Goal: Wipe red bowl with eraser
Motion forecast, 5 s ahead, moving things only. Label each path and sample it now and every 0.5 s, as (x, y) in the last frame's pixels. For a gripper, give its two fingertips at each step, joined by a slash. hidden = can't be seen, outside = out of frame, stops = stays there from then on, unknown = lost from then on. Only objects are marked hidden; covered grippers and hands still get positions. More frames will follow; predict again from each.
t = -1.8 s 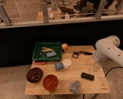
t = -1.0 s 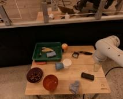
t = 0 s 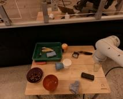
black eraser: (88, 76) (88, 76) (88, 76) (88, 76) (88, 76) (87, 76) (87, 75) (82, 71) (77, 68) (76, 69) (70, 72)
robot's right gripper: (95, 71)/(92, 57) (95, 72)/(92, 58) (93, 80)/(91, 67) (93, 83)/(92, 71) (93, 85)/(91, 73) (92, 82)/(91, 76) (91, 77)/(91, 76) (89, 72)/(89, 71) (82, 70)/(82, 69) (82, 70)/(82, 69) (75, 72)/(74, 71)

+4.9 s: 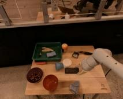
black eraser: (72, 70) (63, 77) (57, 82) (55, 82) (52, 83) (52, 81) (52, 80) (48, 81) (48, 84) (50, 81) (47, 79)
red bowl: (51, 83) (51, 83) (51, 83) (50, 83) (50, 83) (50, 83) (50, 83) (50, 82) (48, 82) stops
robot's right gripper: (77, 71)/(77, 70) (67, 76)/(67, 75) (62, 80)/(62, 79) (61, 79)/(61, 78) (57, 80)/(56, 79) (57, 78)/(56, 78) (56, 75)/(56, 74) (52, 76)/(51, 75) (53, 79)/(52, 79) (56, 77)/(56, 76) (49, 75)/(49, 74)

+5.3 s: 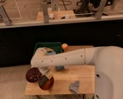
black eraser: (43, 81) (46, 84) (48, 80) (45, 79) (44, 83) (47, 83) (48, 80) (45, 80) (48, 83) (49, 80) (47, 81)
red bowl: (46, 82) (46, 83) (46, 83) (46, 83) (46, 83) (46, 83) (46, 83) (46, 83) (46, 83) (49, 84) (49, 83)
robot's right gripper: (48, 76)/(47, 76) (50, 80)/(50, 79) (52, 75)/(51, 75) (49, 74)/(48, 74) (48, 78)/(47, 78) (51, 80)/(50, 79) (54, 75)/(53, 75) (49, 75)/(48, 75) (51, 79)/(51, 79) (55, 75)/(55, 75) (51, 76)/(50, 75)

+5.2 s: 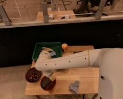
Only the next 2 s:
black eraser: (46, 83) (51, 84) (49, 79) (47, 82) (49, 83)
robot's right gripper: (51, 78)/(50, 78) (55, 79)/(54, 79) (54, 75)/(53, 74) (50, 77)/(50, 76) (53, 80)/(53, 80)

